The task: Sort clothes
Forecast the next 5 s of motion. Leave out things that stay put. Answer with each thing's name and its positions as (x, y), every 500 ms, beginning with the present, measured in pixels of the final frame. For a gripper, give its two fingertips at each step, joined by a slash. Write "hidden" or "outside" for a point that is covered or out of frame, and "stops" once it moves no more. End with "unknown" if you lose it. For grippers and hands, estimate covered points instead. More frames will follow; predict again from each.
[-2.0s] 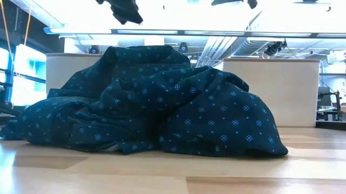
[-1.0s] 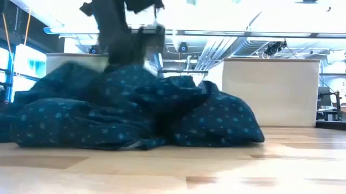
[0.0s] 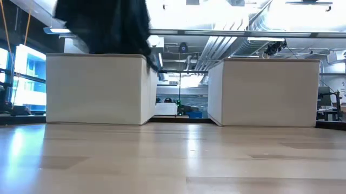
beige fabric bin: (101, 89) (101, 89) (101, 89) (101, 89) (96, 87) (86, 86) (80, 87) stops
beige fabric bin: (264, 93) (264, 93) (264, 93) (264, 93) (266, 90) (272, 90) (276, 90) stops
robot's left gripper: outside (118, 63)/(118, 63) (125, 45)/(131, 39) (109, 41)/(110, 34) (98, 77)/(97, 76) (77, 64)/(77, 64) (92, 77)/(91, 76) (95, 20)/(96, 13) outside outside outside
robot's right gripper: outside outside outside (239, 41)/(240, 47) (241, 75)/(241, 76) (243, 52)/(243, 52) (242, 73)/(242, 74) outside/(238, 3) outside outside outside

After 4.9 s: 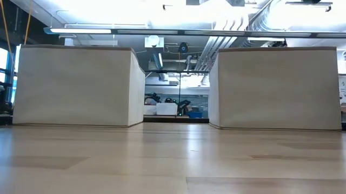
robot's left gripper: outside outside outside outside outside outside outside outside outside outside (88, 29)/(81, 20)
robot's right gripper: outside outside (280, 72)/(280, 72) (295, 10)/(295, 10) (300, 2)/(300, 2) (280, 43)/(280, 43) stops

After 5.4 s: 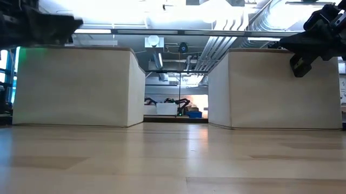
robot's left gripper: (83, 24)/(75, 21) (82, 14)/(74, 10) (80, 1)/outside outside (98, 44)/(96, 34) (86, 45)/(80, 38) stops
robot's right gripper: (280, 43)/(280, 43) (280, 43)/(280, 43) (280, 43)/(280, 43) (280, 43)/(280, 43) (280, 44)/(280, 44) (280, 43)/(280, 43) (280, 44)/(280, 44) (280, 44)/(280, 44) (285, 32)/(285, 32) (281, 42)/(281, 42) (280, 44)/(280, 44)

